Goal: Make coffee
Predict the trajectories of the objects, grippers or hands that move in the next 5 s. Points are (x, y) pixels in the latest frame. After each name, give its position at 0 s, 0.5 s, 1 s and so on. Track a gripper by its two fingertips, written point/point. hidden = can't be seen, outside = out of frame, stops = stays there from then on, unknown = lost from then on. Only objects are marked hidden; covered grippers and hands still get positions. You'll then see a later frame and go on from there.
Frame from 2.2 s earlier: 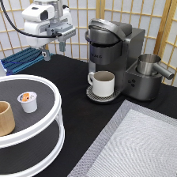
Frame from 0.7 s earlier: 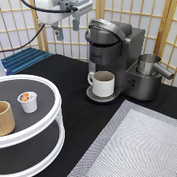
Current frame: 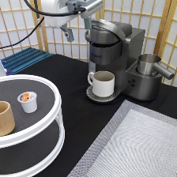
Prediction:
gray coffee machine lid with silver handle: (107, 32) (107, 32) (108, 28) (109, 23) (110, 20) stops
robot gripper: (71, 41)/(88, 28) (78, 40)/(94, 28) (82, 28)/(98, 17) (88, 14)/(104, 5) (91, 8)/(107, 0) outside outside (77, 9)/(103, 5) (78, 17)/(105, 14) (76, 22)/(102, 23) (72, 22)/(97, 27)

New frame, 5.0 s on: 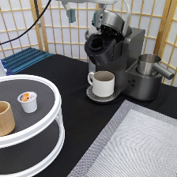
robot gripper: (72, 22)/(97, 27) (61, 27)/(81, 34) (50, 37)/(70, 44) (39, 48)/(58, 55) (31, 58)/(50, 65) (27, 66)/(45, 75) (24, 75)/(43, 85) (20, 84)/(40, 93) (18, 89)/(39, 98) (15, 94)/(36, 104) (13, 96)/(33, 107)

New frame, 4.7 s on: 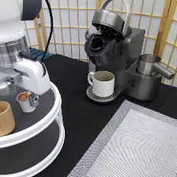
white coffee pod: (26, 102) (26, 102) (24, 101) (26, 92) (45, 61) (64, 39) (73, 36) (81, 33) (90, 30) (93, 35) (95, 40)
robot gripper: (13, 95)/(33, 106) (14, 97)/(33, 107) (16, 98)/(29, 105) (18, 89)/(32, 95) (35, 58)/(53, 64) (55, 38)/(71, 41) (65, 35)/(80, 38) (74, 32)/(88, 35) (84, 30)/(97, 33) (86, 34)/(99, 38) (89, 39)/(101, 43)

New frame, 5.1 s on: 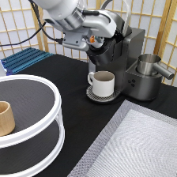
white coffee pod: (96, 41) (92, 44) (92, 41) (93, 37) (95, 37) (95, 37) (96, 41) (97, 43) (97, 43) (97, 42) (97, 42)
robot gripper: (90, 40)/(102, 44) (86, 42)/(98, 46) (86, 39)/(98, 43) (87, 35)/(99, 38) (89, 36)/(101, 38) (89, 36)/(101, 39) (90, 40)/(102, 44) (90, 43)/(102, 46) (91, 43)/(103, 46) (90, 42)/(103, 45) (86, 35)/(102, 38)

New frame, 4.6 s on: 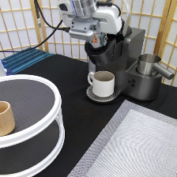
gray coffee machine lid with silver handle: (111, 20) (111, 20) (111, 20) (111, 20) (111, 20) (110, 22) (108, 31) (107, 32) stops
robot gripper: (90, 42)/(103, 45) (85, 34)/(102, 37) (84, 19)/(104, 20) (89, 5)/(111, 2) (95, 5)/(116, 3) (90, 18)/(111, 20) (86, 31)/(107, 36) (78, 32)/(97, 41) (76, 20)/(96, 29) (79, 4)/(101, 11) (84, 8)/(105, 14)

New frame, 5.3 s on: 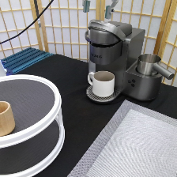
robot gripper: (86, 12)/(108, 19) (90, 21)/(111, 28) (90, 29)/(109, 36) (87, 40)/(106, 50) (86, 47)/(105, 58) (85, 52)/(104, 63) (85, 54)/(104, 64) (83, 52)/(103, 63) (85, 36)/(108, 44) (87, 21)/(114, 24) (89, 16)/(115, 14)

